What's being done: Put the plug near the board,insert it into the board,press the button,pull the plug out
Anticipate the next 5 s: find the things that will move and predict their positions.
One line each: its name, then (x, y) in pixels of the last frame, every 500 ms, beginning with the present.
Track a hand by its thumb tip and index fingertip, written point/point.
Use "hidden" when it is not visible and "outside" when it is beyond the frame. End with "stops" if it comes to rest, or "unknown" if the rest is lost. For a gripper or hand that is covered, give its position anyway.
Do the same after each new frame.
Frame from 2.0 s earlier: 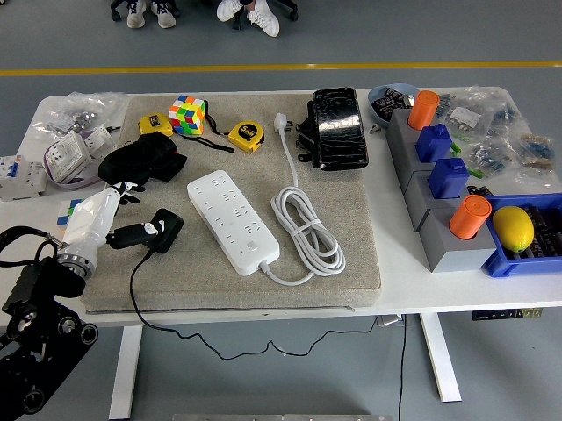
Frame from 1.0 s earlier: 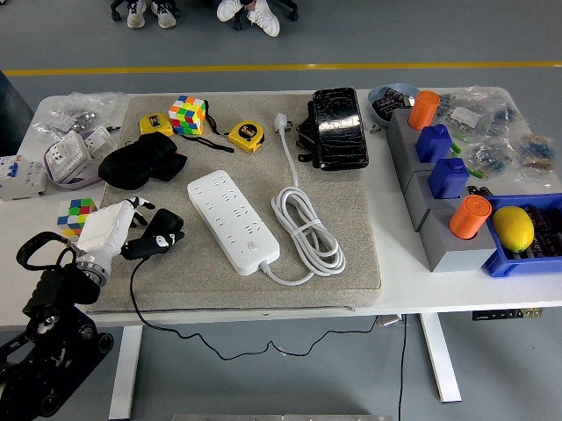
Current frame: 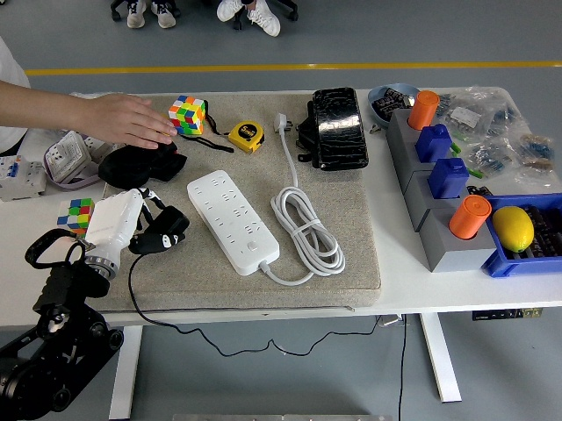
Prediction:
black power adapter: (168, 227) (180, 215) (208, 221) (205, 216) (203, 219) (202, 221) stops
white and black robot hand: (184, 236)/(166, 209) (196, 226)/(179, 196) (220, 234)/(211, 201) (218, 229)/(207, 196) (216, 232)/(205, 199) (216, 235)/(205, 201) (211, 237)/(199, 204) (215, 234)/(202, 195) (215, 232)/(200, 189) (218, 243)/(208, 206) (221, 248)/(208, 209)
human hand: (151, 102)/(173, 124) (193, 153)/(219, 170) stops

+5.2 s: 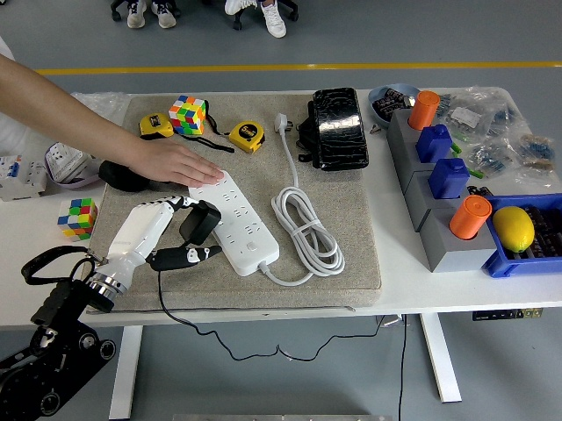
white and black robot hand: (221, 248)/(207, 208) (230, 249)/(209, 202) (238, 242)/(220, 197) (252, 234)/(238, 194) (260, 261)/(261, 220) (250, 283)/(263, 240) (242, 288)/(257, 244) (243, 277)/(255, 232) (250, 257)/(256, 210) (239, 209)/(233, 193) (231, 198)/(223, 186)

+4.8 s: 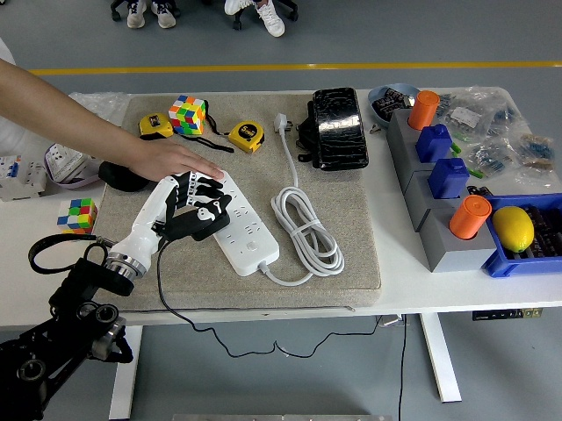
black power adapter: (207, 219) (207, 219) (207, 219) (207, 219) (207, 219) (207, 219) (207, 219) (207, 219) (207, 219) (210, 210) (183, 214)
white and black robot hand: (231, 197)/(223, 186) (232, 198)/(224, 186) (239, 269)/(249, 223) (239, 292)/(254, 245) (242, 288)/(256, 244) (252, 258)/(259, 215) (244, 223)/(236, 189) (232, 228)/(218, 193) (225, 231)/(211, 200) (227, 222)/(213, 191) (199, 224)/(184, 194)

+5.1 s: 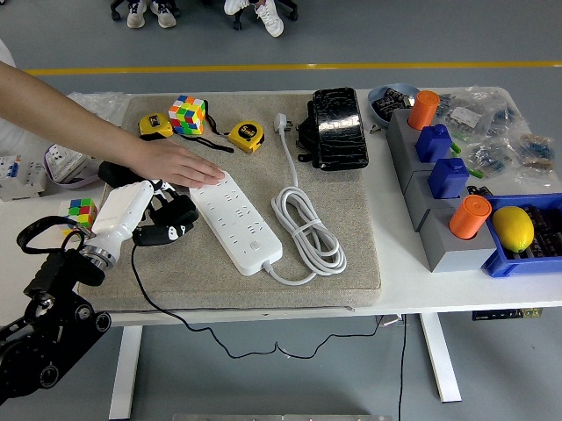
black power adapter: (176, 216) (172, 224) (171, 231) stops
white and black robot hand: (192, 225)/(177, 196) (188, 233)/(172, 205) (191, 222)/(171, 191) (171, 193)/(154, 168) (141, 168)/(127, 152) (118, 164)/(104, 145) (101, 165)/(88, 146) (99, 164)/(83, 152) (103, 167)/(89, 154) (117, 164)/(103, 151) (130, 162)/(115, 150)
human hand: (193, 154)/(220, 169) (194, 154)/(221, 170) (194, 154)/(221, 170) outside outside (11, 20)/(25, 25) outside outside outside outside outside

